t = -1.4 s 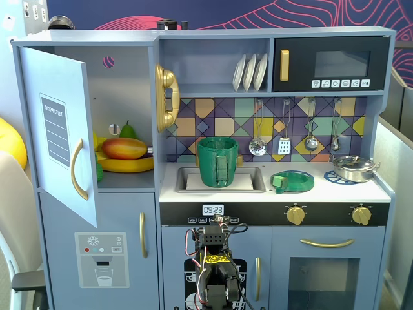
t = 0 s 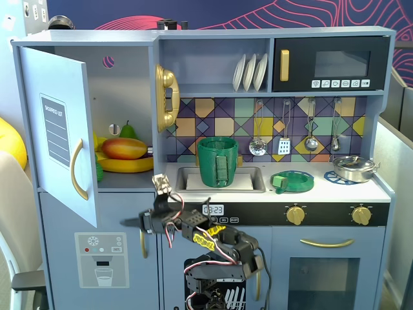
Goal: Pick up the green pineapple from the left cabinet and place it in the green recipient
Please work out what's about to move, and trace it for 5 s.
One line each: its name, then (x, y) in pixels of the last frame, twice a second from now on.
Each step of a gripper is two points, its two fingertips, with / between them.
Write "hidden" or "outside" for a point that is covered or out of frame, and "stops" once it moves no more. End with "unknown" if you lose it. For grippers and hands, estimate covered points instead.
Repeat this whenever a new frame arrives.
green toy pineapple: (94, 169) (94, 169) (94, 169) (94, 169) (94, 169) (94, 169) (94, 169) (94, 169) (118, 152) hidden hidden
gripper: (133, 209)/(135, 222) (122, 175)/(123, 197) (115, 163)/(117, 186) (109, 158)/(112, 182) (104, 156)/(106, 180) (100, 155)/(102, 178) (95, 157)/(97, 180) (90, 158)/(91, 164) (114, 140)/(115, 145) (186, 113)/(186, 118) (223, 106)/(224, 112)

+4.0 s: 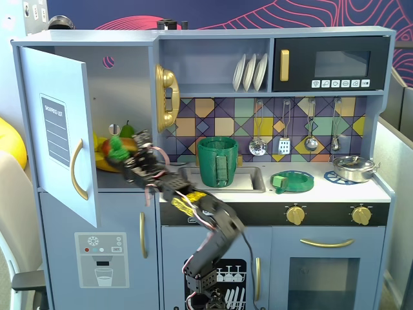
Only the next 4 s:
gripper: (114, 140)/(115, 145) (186, 113)/(186, 118) (223, 106)/(224, 112) (227, 115)/(228, 130) (222, 116)/(221, 142) (213, 195)/(212, 226) (210, 247)/(207, 278) (213, 277)/(210, 296) (212, 279)/(212, 279)

